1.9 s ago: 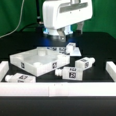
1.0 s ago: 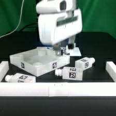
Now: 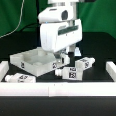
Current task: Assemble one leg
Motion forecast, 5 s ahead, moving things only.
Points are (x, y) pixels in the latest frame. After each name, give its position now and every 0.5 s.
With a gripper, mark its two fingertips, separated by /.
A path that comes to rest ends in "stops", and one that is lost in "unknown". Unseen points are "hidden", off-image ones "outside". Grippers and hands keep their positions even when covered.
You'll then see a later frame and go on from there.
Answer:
white table leg with tags: (70, 73) (71, 73) (71, 73) (79, 59) (87, 44) (91, 43) (95, 42) (97, 46) (98, 51) (99, 52) (100, 53)
gripper: (61, 64)/(70, 59) (63, 77)/(72, 69) (65, 75)/(70, 71) (69, 62)/(74, 60) (78, 45)/(84, 44) (82, 43)/(89, 42) (90, 42)/(96, 41) (93, 48)/(98, 47) (93, 51)/(99, 50) (90, 45)/(104, 43) (86, 43)/(101, 40)

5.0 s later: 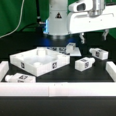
white table leg with tags: (84, 64) (84, 64) (84, 64) (85, 64) (85, 64) (85, 64) (85, 52) (83, 51) (80, 54) (79, 55) (79, 55)
gripper: (86, 43)/(101, 40) (87, 41)/(105, 39) (81, 46)/(99, 44) (74, 57)/(93, 56) (76, 64)/(94, 63) (78, 65)/(91, 65) (81, 58)/(88, 58) (81, 52)/(88, 52) (76, 55)/(83, 55) (73, 55)/(85, 55) (58, 44)/(76, 42)

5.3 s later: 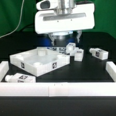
white square tabletop: (40, 61) (40, 61) (40, 61) (40, 61) (40, 61) (42, 62) (53, 64) (69, 66) (82, 71) (89, 74) (88, 74)
gripper: (56, 45)/(74, 43) (43, 47)/(61, 45) (31, 53)/(49, 50) (21, 60)/(39, 57) (16, 68)/(34, 64) (22, 66)/(28, 65) (25, 65)/(27, 65) (40, 65)/(42, 65) (53, 69)/(55, 69) (62, 74)/(63, 74) (56, 74)/(68, 74)

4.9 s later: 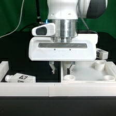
white table leg with tags: hidden hidden (79, 55) (79, 55) (79, 55) (79, 55) (79, 55) (79, 55) (79, 53) (79, 46) (84, 40)
gripper: (59, 74)/(65, 74) (52, 72)/(72, 72) (62, 60)/(81, 59) (66, 55)/(85, 55) (69, 51)/(87, 50) (71, 50)/(88, 52) (71, 51)/(88, 52) (71, 54)/(87, 57) (74, 55)/(84, 57) (76, 48)/(84, 49) (77, 42)/(85, 43)

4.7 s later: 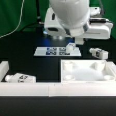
white table leg with tags: (79, 39) (88, 41) (93, 43) (97, 49) (104, 55) (109, 59) (113, 62) (111, 64) (111, 65) (111, 65) (110, 65)
gripper: (76, 40)/(84, 41) (78, 44)/(87, 44) (89, 40)/(98, 39) (92, 42)/(102, 41) (96, 46)/(107, 45) (107, 50)/outside (110, 55)/outside (105, 56)/(115, 55) (107, 58)/outside (107, 59)/outside (101, 59)/outside

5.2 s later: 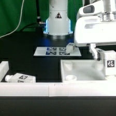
gripper: (101, 59)/outside (105, 55)/outside (103, 58)/outside (103, 62)/outside (107, 62)/outside (107, 62)/outside (106, 62)/(115, 64) (106, 62)/(112, 65) (105, 62)/(111, 65) (98, 61)/outside (100, 63)/outside

